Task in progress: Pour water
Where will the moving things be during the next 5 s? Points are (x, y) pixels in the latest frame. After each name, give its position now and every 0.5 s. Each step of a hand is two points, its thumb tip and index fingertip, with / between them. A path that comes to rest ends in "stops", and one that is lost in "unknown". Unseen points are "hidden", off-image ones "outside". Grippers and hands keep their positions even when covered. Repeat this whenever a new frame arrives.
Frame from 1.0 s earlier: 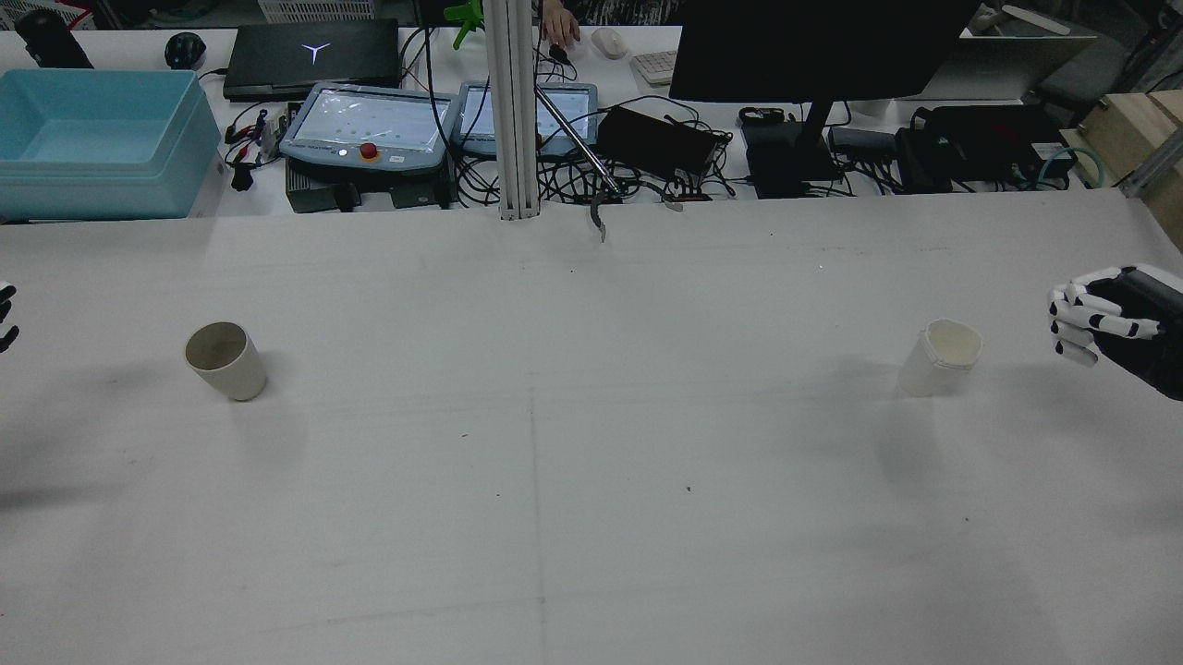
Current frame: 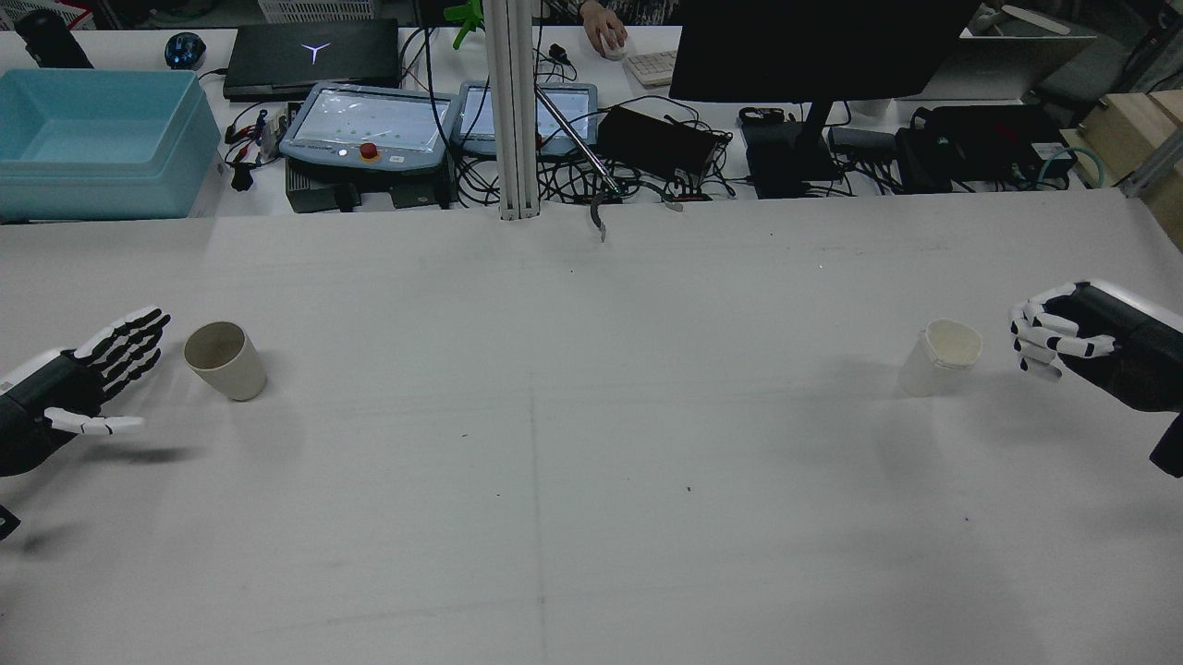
beige paper cup: (225, 360) (225, 360) (225, 360) (225, 360) (227, 359) (244, 352) (239, 356) (246, 338) (254, 318) (246, 316) (241, 318)
left robot hand: (144, 423)/(159, 308) (179, 413)/(190, 305) (213, 402)/(221, 301) (235, 397)/(242, 294) (246, 389)/(253, 294) (266, 383)/(280, 300) (270, 381)/(272, 323) (276, 360)/(278, 306) (286, 340)/(286, 282) (278, 339)/(278, 281) (273, 340)/(272, 282)
right robot hand: (1048, 344)/(1015, 310) (1049, 344)/(1016, 310) (1050, 344)/(1016, 310) (1048, 344)/(1015, 310) (1047, 342)/(1013, 309) (1048, 342)/(1015, 310) (1057, 327)/(1026, 294) (1132, 291)/(1099, 258) (1127, 322)/(1102, 290) (1093, 367)/(1065, 278) (1050, 393)/(1023, 276)

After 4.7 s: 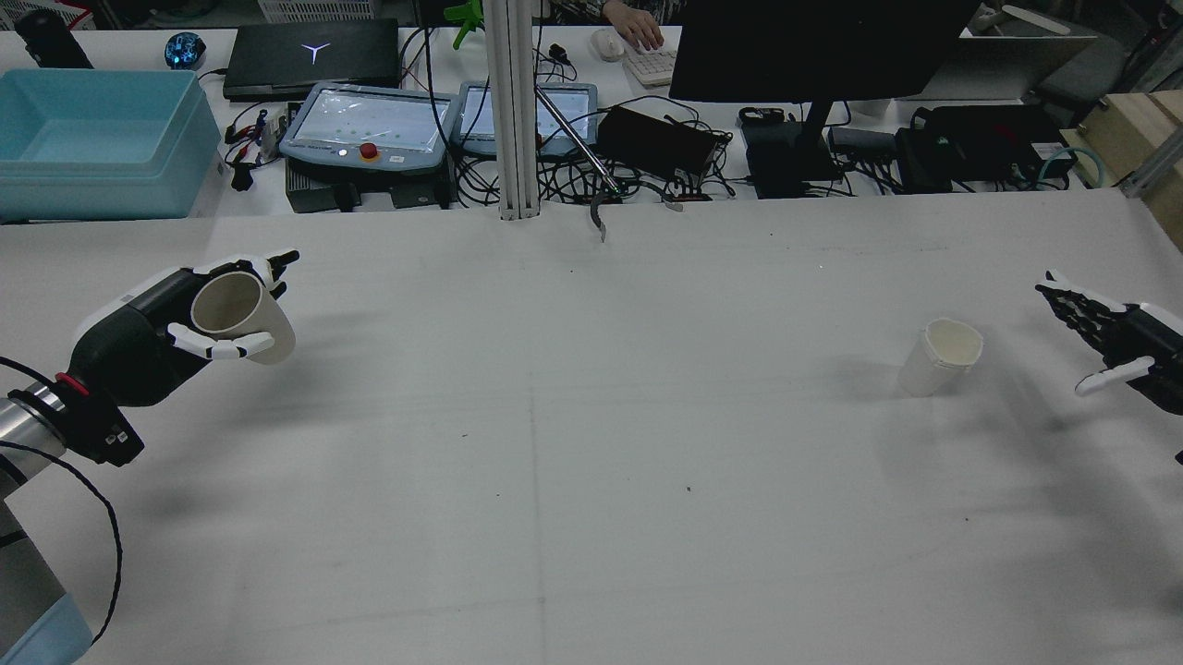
beige paper cup: (242, 316) (241, 319) (220, 331) (194, 345) (245, 336) (427, 341) (502, 341) (499, 322) (476, 308) (372, 335) (185, 361)
white paper cup: (941, 357) (941, 357) (925, 349) (906, 347) (933, 281) (944, 103) (729, 71) (556, 156) (615, 202) (823, 166) (1021, 186)
left robot hand: (274, 338)/(274, 281) (272, 341)/(270, 282) (250, 353)/(250, 293) (222, 369)/(220, 306) (275, 362)/(275, 300) (457, 375)/(462, 311) (531, 375)/(539, 313) (529, 352)/(534, 286) (506, 337)/(510, 268) (401, 362)/(407, 298) (213, 387)/(217, 322)
right robot hand: (1076, 390)/(1046, 272) (1025, 396)/(1000, 279) (943, 380)/(922, 305) (889, 373)/(869, 338) (908, 316)/(896, 270) (910, 156)/(895, 98) (716, 139)/(687, 58) (569, 224)/(525, 131) (620, 265)/(583, 176) (799, 224)/(788, 145) (993, 230)/(986, 177)

